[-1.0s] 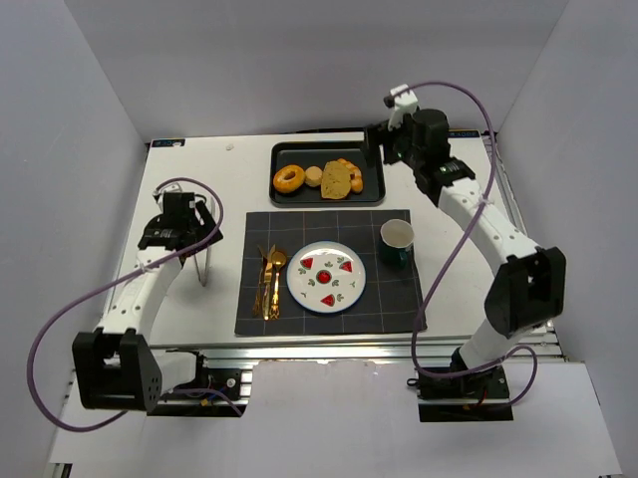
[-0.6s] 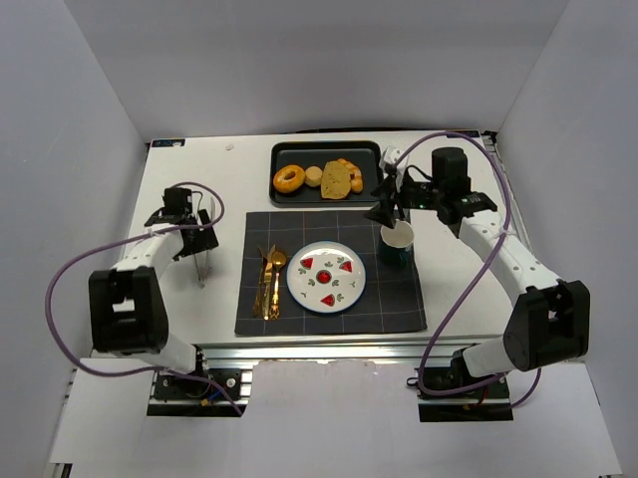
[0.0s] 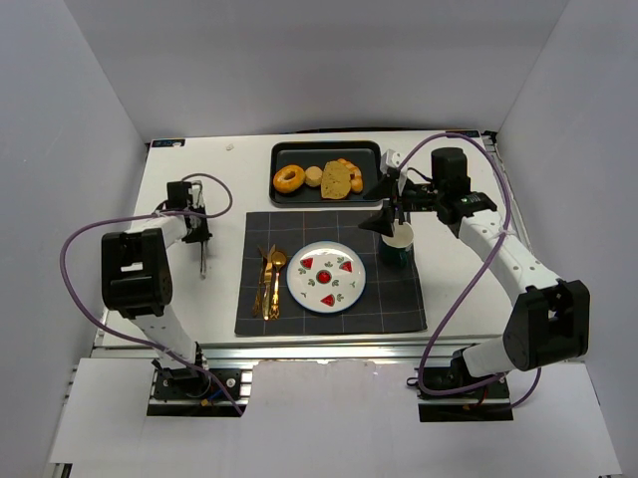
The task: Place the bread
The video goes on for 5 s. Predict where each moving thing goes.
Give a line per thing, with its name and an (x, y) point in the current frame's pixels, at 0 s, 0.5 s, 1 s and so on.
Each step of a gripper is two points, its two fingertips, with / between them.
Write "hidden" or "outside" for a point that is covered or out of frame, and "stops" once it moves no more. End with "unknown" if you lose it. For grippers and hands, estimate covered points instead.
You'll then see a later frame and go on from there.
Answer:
metal tongs: (202, 234) (220, 216) (260, 182) (275, 184) (280, 182) (283, 183) (285, 189) (285, 191) (284, 194) (284, 193) (280, 183)
robot's left gripper: (203, 239)/(206, 239) (224, 220)/(227, 219) (259, 189)/(269, 187) (273, 190)/(285, 191) (273, 188)/(286, 191) (277, 189)/(290, 193) (278, 196)/(291, 200) (277, 198)/(289, 202) (280, 202)/(286, 204) (278, 200)/(284, 202) (276, 189)/(282, 190)
robot's right gripper: (358, 224)/(363, 197) (365, 219)/(372, 193) (367, 221)/(375, 195) (369, 223)/(377, 197) (372, 222)/(380, 196) stops

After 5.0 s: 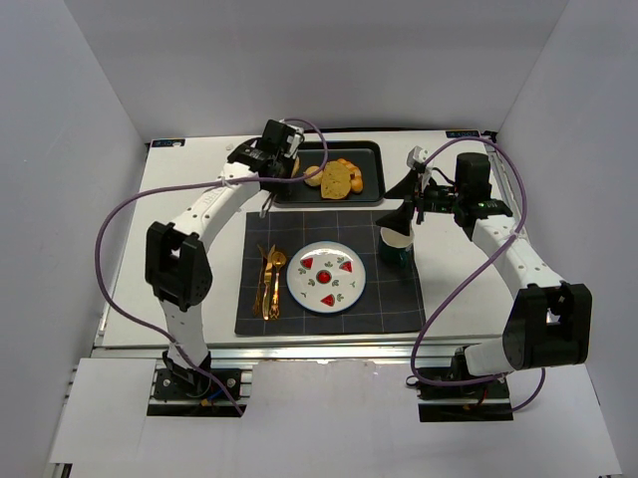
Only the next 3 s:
orange bagel: (287, 168) (298, 204) (329, 266) (330, 274) (340, 281) stops
metal tongs: (280, 182) (279, 224) (301, 280) (305, 282) (309, 283) (297, 275) (237, 245)
robot's left gripper: (276, 188)/(282, 190) (279, 227)/(285, 229) (299, 283)/(304, 285) (301, 285)/(312, 290) (305, 286)/(317, 291) (312, 278)/(314, 279) (224, 236)/(227, 236)

